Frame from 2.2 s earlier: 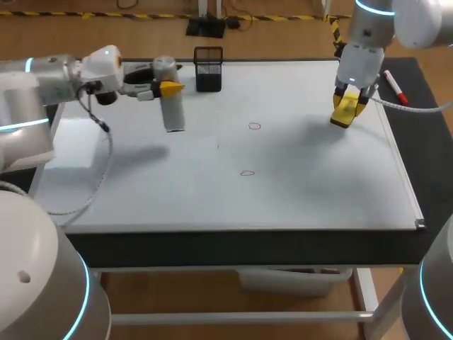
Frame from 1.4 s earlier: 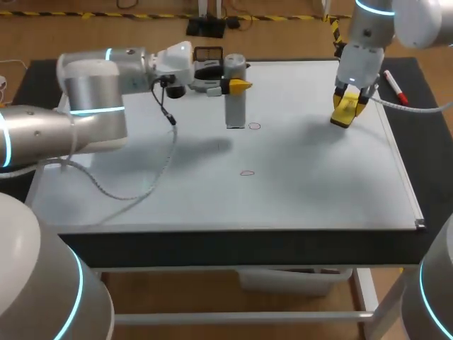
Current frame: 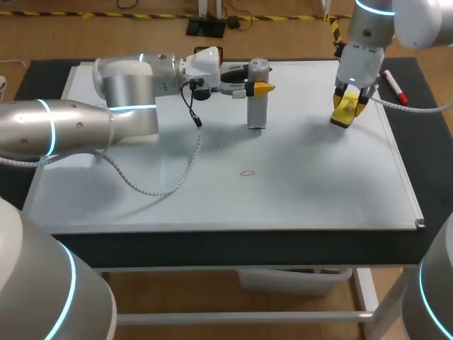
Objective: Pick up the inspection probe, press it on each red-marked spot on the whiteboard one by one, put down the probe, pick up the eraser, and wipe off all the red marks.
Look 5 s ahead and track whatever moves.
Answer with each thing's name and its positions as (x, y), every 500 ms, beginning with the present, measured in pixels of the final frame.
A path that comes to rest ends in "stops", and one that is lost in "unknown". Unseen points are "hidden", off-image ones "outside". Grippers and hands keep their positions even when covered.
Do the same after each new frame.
gray inspection probe: (258, 93) (258, 95) (258, 96) (258, 96) (258, 96) (249, 85) (213, 77) (171, 81) (149, 88) (141, 91) (141, 91)
yellow whiteboard eraser: (345, 110) (345, 110) (345, 110) (345, 110) (345, 110) (345, 110) (345, 110) (345, 110) (345, 110) (343, 109) (315, 108)
robot's left gripper: (267, 77) (267, 78) (268, 80) (268, 80) (267, 79) (263, 69) (223, 57) (176, 61) (151, 69) (147, 70) (147, 70)
robot's right gripper: (348, 109) (348, 109) (348, 109) (348, 109) (348, 109) (348, 109) (348, 109) (348, 109) (348, 109) (348, 109) (320, 106)

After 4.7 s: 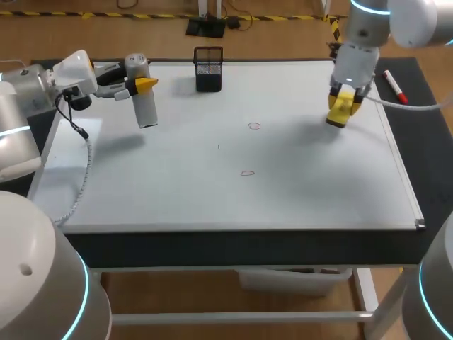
yellow whiteboard eraser: (341, 109) (298, 107) (256, 110) (251, 115) (245, 119) (243, 122) (255, 121) (267, 120) (281, 114) (306, 104) (322, 104)
robot's right gripper: (343, 109) (300, 106) (257, 109) (241, 116) (239, 120) (242, 122) (253, 122) (268, 122) (281, 114) (308, 103) (329, 104)

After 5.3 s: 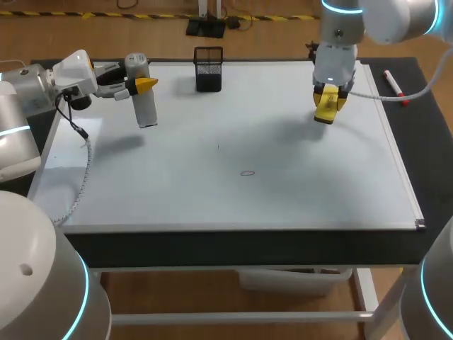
gray inspection probe: (141, 91) (143, 91) (177, 108) (216, 130) (241, 141) (249, 143) (251, 144) (250, 144) (243, 141) (209, 128) (176, 115)
robot's left gripper: (147, 70) (149, 70) (185, 89) (226, 114) (253, 125) (261, 127) (262, 129) (262, 130) (262, 129) (246, 109) (193, 90)

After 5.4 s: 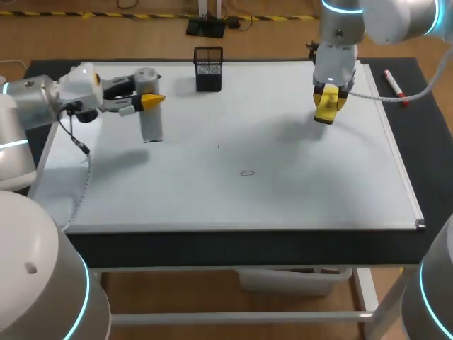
gray inspection probe: (149, 105) (138, 106) (130, 107) stops
yellow whiteboard eraser: (327, 105) (327, 105) (320, 108) (284, 122) (248, 136) (227, 152) (223, 165) (232, 171) (242, 173) (253, 174) (261, 170)
robot's left gripper: (155, 86) (136, 87) stops
robot's right gripper: (330, 105) (330, 105) (327, 105) (286, 119) (250, 134) (227, 151) (225, 164) (228, 171) (233, 172) (249, 174) (268, 173)

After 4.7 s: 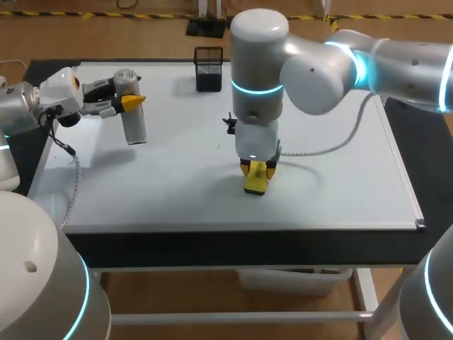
yellow whiteboard eraser: (258, 175) (263, 167) (269, 160) (275, 147) (282, 132) (290, 117) (289, 105) (289, 100) (287, 101) stops
robot's right gripper: (259, 174) (269, 169) (273, 156) (273, 156) (288, 133) (291, 116) (290, 105) (290, 100) (287, 100) stops

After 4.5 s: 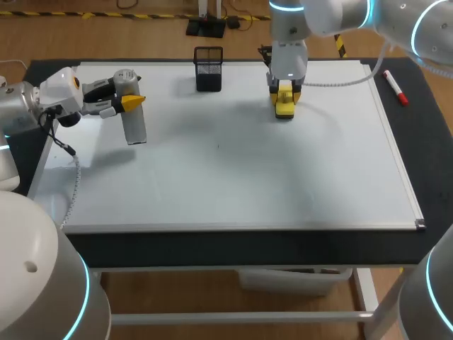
gray inspection probe: (130, 107) (130, 107) (130, 107) (130, 107) (130, 107) (130, 107) (130, 107) (145, 82) (170, 45) (189, 26) (200, 20)
robot's left gripper: (136, 87) (136, 87) (136, 87) (136, 87) (136, 87) (136, 87) (136, 87) (152, 61) (178, 22) (198, 3) outside
robot's right gripper: (286, 101) (286, 102) (298, 100) (324, 96) (347, 90) (360, 81) stops

